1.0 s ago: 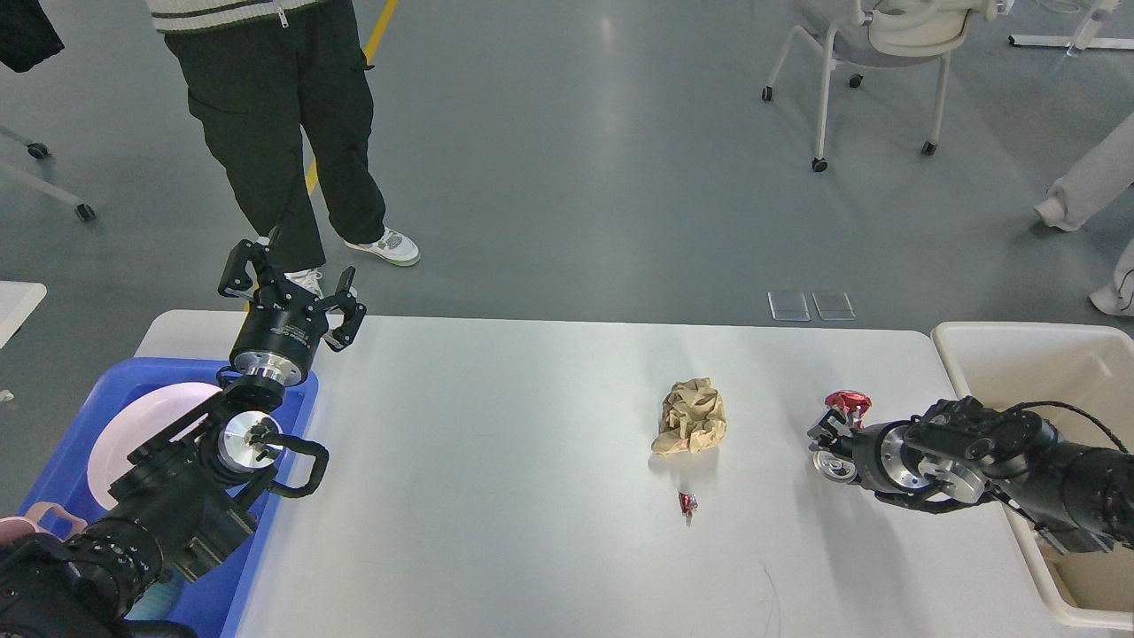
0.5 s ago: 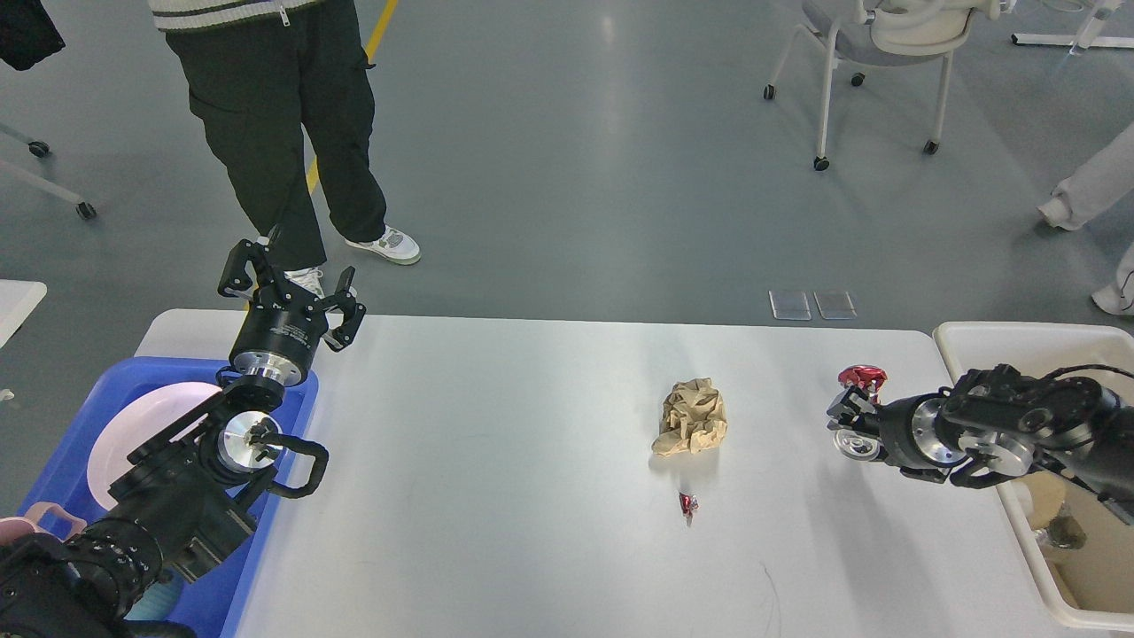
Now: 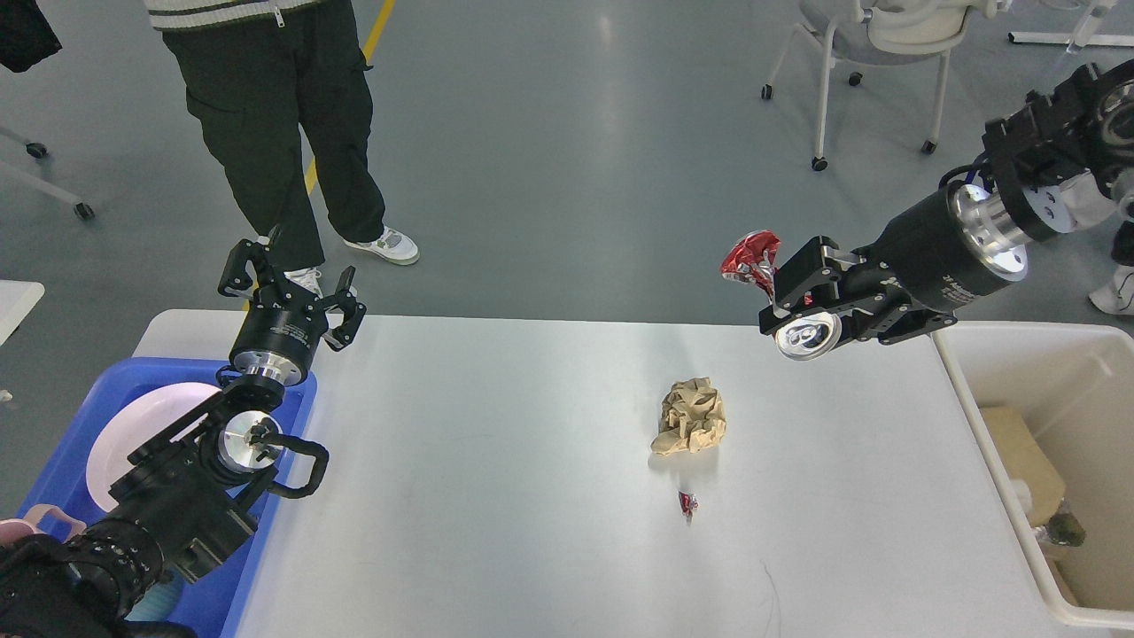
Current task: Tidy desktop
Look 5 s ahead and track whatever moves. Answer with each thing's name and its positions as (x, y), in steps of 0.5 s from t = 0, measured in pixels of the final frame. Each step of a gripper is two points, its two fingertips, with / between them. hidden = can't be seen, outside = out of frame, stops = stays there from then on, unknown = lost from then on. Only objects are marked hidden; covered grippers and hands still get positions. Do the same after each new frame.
crushed red can: (780, 294) (840, 280) hidden (1049, 539) stops
crumpled brown paper: (691, 416) (691, 416) (691, 416) (691, 416) (691, 416) (691, 416) (691, 416) (691, 416) (691, 417) (692, 420) (726, 411)
robot's right gripper: (774, 323)/(774, 323) (903, 313)/(903, 313) outside (1107, 422)/outside (1036, 321)/(1092, 375) (791, 245)/(859, 285) (720, 355)/(794, 382) (699, 380)/(748, 429) (658, 395)/(702, 445) (680, 409)/(699, 440) (709, 428)/(709, 428)

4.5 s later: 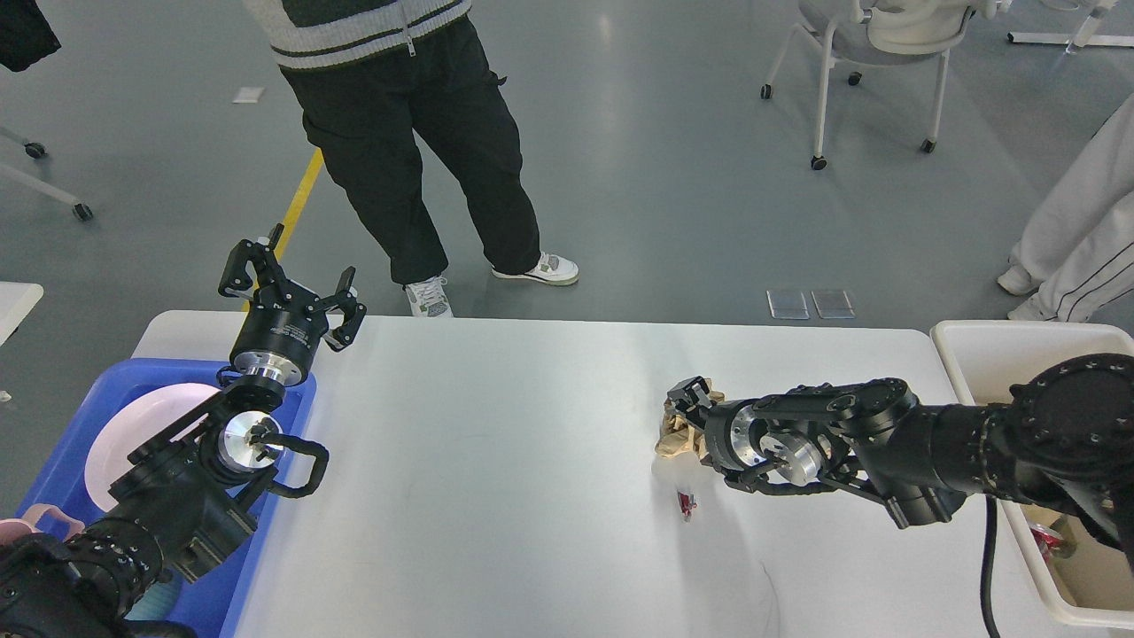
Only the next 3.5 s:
crumpled brown paper: (691, 420) (726, 411) (761, 402) (826, 375) (948, 397) (1069, 419) (1108, 442) (1024, 482)
robot's right gripper: (679, 409)/(700, 441) (709, 428)/(709, 428) (734, 427)/(734, 427) (806, 352)/(806, 352) (806, 354)/(806, 354) (1131, 384)/(1131, 384) outside (1079, 361)/(1104, 428)

